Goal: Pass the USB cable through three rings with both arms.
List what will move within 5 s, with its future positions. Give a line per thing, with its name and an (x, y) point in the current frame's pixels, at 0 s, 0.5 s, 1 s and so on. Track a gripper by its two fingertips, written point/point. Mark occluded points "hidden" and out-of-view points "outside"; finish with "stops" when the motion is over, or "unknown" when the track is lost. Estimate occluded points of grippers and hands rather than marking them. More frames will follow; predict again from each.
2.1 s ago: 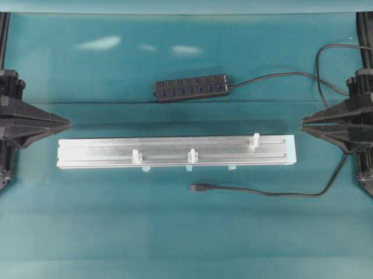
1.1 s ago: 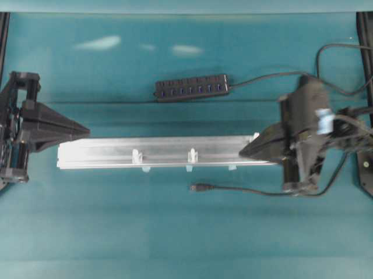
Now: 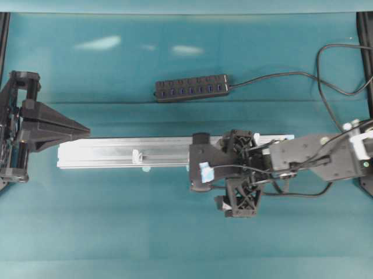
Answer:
black USB cable: (308, 119) (308, 119) (308, 119) (308, 119) (308, 117) (308, 112) (317, 103) (319, 104) (319, 107) stops
robot's left gripper: (87, 131)/(87, 132) (88, 131)/(88, 132) (90, 132)/(89, 133) (90, 131)/(90, 132) (90, 129)/(90, 130) (90, 125)/(90, 126) (90, 124)/(90, 125) (90, 124)/(90, 125) (90, 123)/(90, 124) (91, 121)/(90, 122) (100, 116)/(100, 117)
robot's right gripper: (216, 198)/(215, 166) (210, 200)/(210, 171) (210, 194)/(210, 179) (210, 188)/(210, 186) (208, 182)/(208, 181) (211, 159)/(211, 157) (242, 123)/(242, 121) (291, 121)/(291, 119) (293, 142)/(293, 141) (275, 140)/(275, 139) (264, 140)/(264, 138)

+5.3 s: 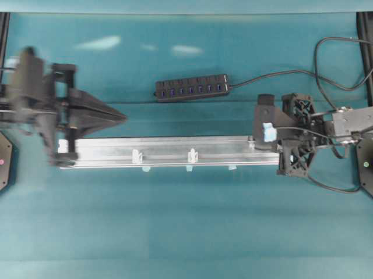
black USB cable: (320, 109) (320, 108) (319, 108) (319, 108) (319, 108) (319, 108) (319, 108) (319, 108) (317, 108) (310, 104) (307, 103)
robot's left gripper: (124, 117)/(124, 118) (176, 107)/(179, 139) (215, 110)/(220, 143) (236, 116)/(241, 146) (243, 128)/(248, 157) (250, 131)/(253, 155) (251, 139)/(251, 148) (247, 140)/(248, 149) (244, 140)/(244, 148) (226, 128)/(227, 136) (227, 129)/(228, 138)
robot's right gripper: (268, 141)/(268, 139) (268, 141)/(268, 140) (263, 140)/(263, 139) (259, 142)/(259, 141) (259, 144)/(259, 142) (259, 144)/(259, 143) (258, 145)/(258, 143) (260, 150)/(260, 141) (261, 166)/(264, 128) (260, 159)/(263, 120) (231, 154)/(234, 116)

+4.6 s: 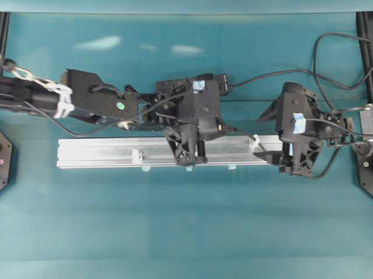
black USB cable: (309, 103) (307, 103) (307, 103) (307, 103) (307, 103) (307, 103) (303, 102) (301, 101) (300, 101) stops
robot's left gripper: (227, 125)/(228, 134) (227, 130)/(227, 139) (227, 130)/(227, 139) (227, 130)/(227, 139) (224, 115)/(226, 154) (186, 109)/(188, 151) (156, 103)/(160, 146) (150, 103)/(154, 145) (148, 105)/(151, 147) (155, 118)/(158, 158) (176, 133)/(178, 170)
robot's right gripper: (256, 157)/(260, 118) (229, 151)/(232, 115) (229, 137)/(229, 132) (229, 137)/(229, 135) (228, 137)/(228, 135) (224, 146)/(224, 145) (217, 154)/(217, 152) (205, 156)/(205, 155) (195, 158)/(195, 156) stops

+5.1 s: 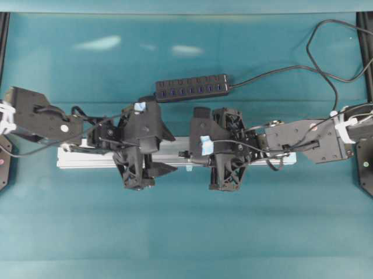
black USB cable: (297, 100) (297, 100) (297, 100) (297, 100) (297, 100) (295, 100) (291, 99) (287, 98) (282, 98) stops
robot's left gripper: (176, 136)/(178, 172) (182, 136)/(185, 172) (187, 137)/(191, 168) (190, 152)/(190, 160) (190, 152)/(191, 160) (189, 152)/(189, 159) (177, 153)/(178, 161) (164, 146)/(165, 153) (157, 143)/(157, 151) (158, 143)/(158, 151) (160, 142)/(161, 150)
robot's right gripper: (195, 157)/(196, 155) (194, 157)/(194, 156) (194, 157)/(194, 156) (194, 157)/(194, 156) (195, 158)/(195, 156) (203, 181)/(204, 143) (202, 177)/(204, 139) (189, 167)/(192, 127) (170, 166)/(173, 128) (168, 150)/(168, 146) (166, 148)/(166, 147)

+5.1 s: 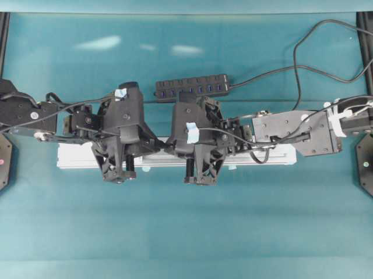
black USB cable: (281, 98) (281, 98) (281, 98) (281, 99) (280, 99) (279, 99) (278, 99) (278, 99) (274, 101) stops
robot's left gripper: (160, 140)/(161, 148) (147, 122)/(154, 158) (108, 121)/(113, 154) (80, 114)/(84, 147) (81, 115)/(85, 148) (82, 116)/(86, 149) (82, 116)/(86, 149) (82, 116)/(86, 149) (85, 118)/(90, 150) (113, 141)/(116, 171) (126, 143)/(128, 174)
robot's right gripper: (166, 148)/(166, 146) (169, 147)/(169, 146) (166, 149)/(166, 148) (165, 152)/(165, 151) (160, 155)/(160, 154) (154, 156)/(155, 155) (152, 157)/(152, 156) (151, 157)/(151, 156) (141, 158)/(141, 157) stops

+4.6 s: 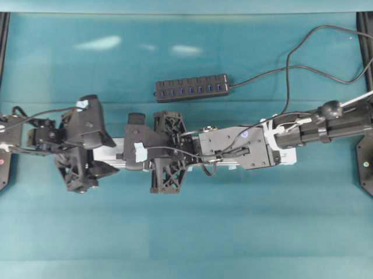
black USB cable: (273, 101) (273, 101) (273, 101) (273, 101) (273, 101) (271, 102) (268, 103) stops
robot's left gripper: (114, 143)/(118, 173) (126, 144)/(129, 174) (129, 154)/(130, 162) (130, 154)/(130, 162) (129, 154)/(130, 162) (122, 156)/(123, 164) (113, 155)/(113, 163) (109, 153)/(109, 161) (109, 152)/(109, 160) (111, 146)/(112, 154) (112, 144)/(113, 153)
robot's right gripper: (139, 158)/(139, 157) (138, 158)/(138, 157) (138, 158)/(138, 157) (139, 158)/(139, 157) (143, 172)/(144, 148) (155, 168)/(158, 129) (173, 165)/(177, 125) (188, 158)/(192, 118) (206, 158)/(210, 116) (237, 158)/(243, 116) (242, 158)/(247, 116)

